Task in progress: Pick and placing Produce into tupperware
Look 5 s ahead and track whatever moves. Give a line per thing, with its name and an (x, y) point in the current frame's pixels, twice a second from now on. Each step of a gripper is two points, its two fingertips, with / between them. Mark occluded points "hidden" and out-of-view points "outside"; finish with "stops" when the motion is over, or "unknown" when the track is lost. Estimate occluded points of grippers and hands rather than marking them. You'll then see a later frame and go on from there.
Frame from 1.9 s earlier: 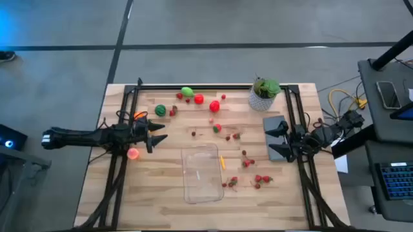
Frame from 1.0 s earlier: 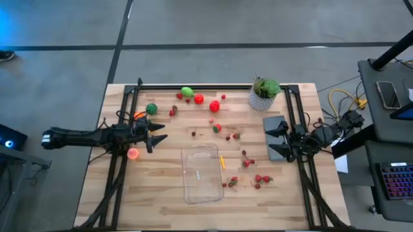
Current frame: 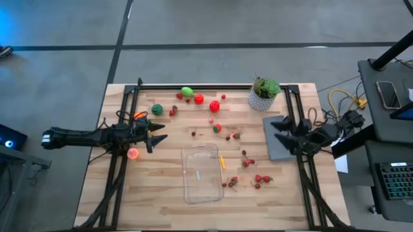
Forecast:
robot's right gripper: (274, 132)/(271, 122) (286, 120)/(278, 114) (285, 109)/(284, 97) (276, 128)/(288, 128) (262, 143)/(272, 132) (253, 157)/(262, 147) (242, 153)/(252, 147) (241, 156)/(249, 149) (242, 155)/(246, 151) (242, 156)/(244, 155) (219, 152)/(220, 151)

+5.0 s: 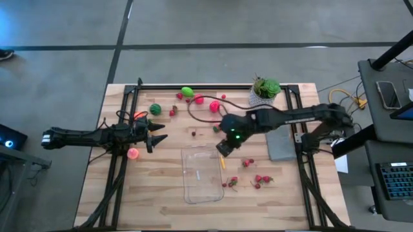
toy peach: (133, 153) (133, 153) (133, 153) (133, 153) (133, 153) (133, 153) (133, 154) (132, 157) (131, 160) (131, 162) (130, 164)
robot's left gripper: (166, 128)/(168, 136) (166, 128)/(168, 136) (161, 114)/(160, 119) (156, 116)/(160, 124) (135, 137)/(137, 146) (132, 147)/(135, 156) (130, 147)/(132, 157) (134, 152)/(137, 161) (130, 157)/(133, 166) (132, 157)/(135, 166) (133, 160)/(136, 169)
robot's right gripper: (219, 152)/(220, 151) (199, 162)/(202, 159) (202, 137)/(211, 129) (208, 129)/(218, 121) (216, 128)/(223, 118) (217, 126)/(225, 116) (214, 124)/(221, 114) stops

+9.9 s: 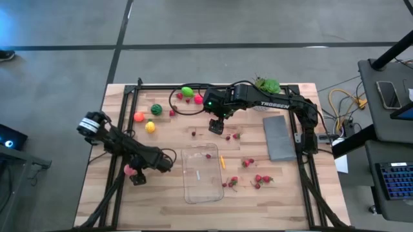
toy peach: (130, 169) (130, 168) (134, 165) (141, 162) hidden (194, 153) (200, 163) (207, 174) (214, 185) stops
robot's left gripper: (127, 164)/(129, 177) (126, 162)/(129, 174) (129, 163)/(131, 173) (141, 154)/(146, 163) (177, 141)/(183, 148) (193, 150)/(198, 159) (198, 156)/(204, 166) (190, 140)/(195, 152) (182, 137)/(186, 149) stops
robot's right gripper: (213, 124)/(217, 113) (211, 123)/(215, 112) (211, 123)/(215, 112) (211, 123)/(216, 112) (216, 125)/(220, 114) (229, 130)/(233, 119) (235, 130)/(239, 118) (255, 149)/(260, 138) (267, 176)/(273, 165) (266, 183)/(268, 172) (265, 183)/(268, 173)

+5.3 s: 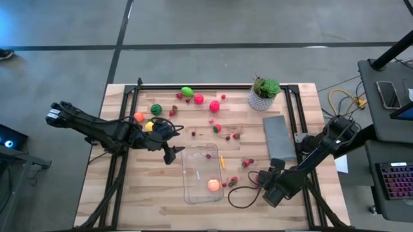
robot's left gripper: (180, 135)/(185, 147) (179, 134)/(184, 146) (158, 129)/(166, 139) (145, 130)/(154, 137) (143, 130)/(152, 136) (141, 129)/(153, 132) (145, 131)/(157, 131) (143, 128)/(155, 127) (144, 129)/(155, 129) (147, 128)/(154, 128) (162, 121)/(169, 124)
robot's right gripper: (266, 182)/(268, 175) (265, 178)/(267, 172) (236, 162)/(238, 156) (207, 170)/(209, 164) (200, 172)/(205, 161) (200, 152)/(208, 140) (213, 130)/(221, 117) (218, 124)/(225, 111) (219, 125)/(225, 111) (219, 125)/(225, 112) (224, 118)/(233, 106)

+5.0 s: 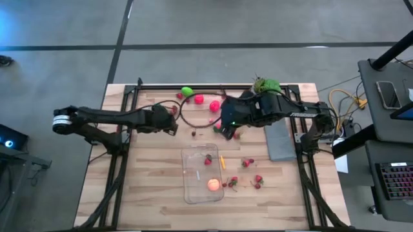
yellow toy pineapple: hidden (187, 146) (203, 163) (206, 171) hidden hidden (206, 173) stops
robot's left gripper: (162, 121)/(169, 124) (187, 146)/(188, 154) (200, 163)/(202, 171) (201, 169)/(203, 177) (200, 165)/(205, 175) (197, 155)/(203, 166) (176, 132)/(183, 143) stops
robot's right gripper: (224, 118)/(233, 106) (231, 116)/(242, 108) (231, 117)/(242, 109) (231, 118)/(241, 109) (231, 118)/(241, 108) (232, 117)/(242, 107) (253, 154)/(259, 144) (254, 167)/(257, 157) (248, 169)/(250, 159) (244, 171)/(246, 161) (244, 169)/(245, 163)

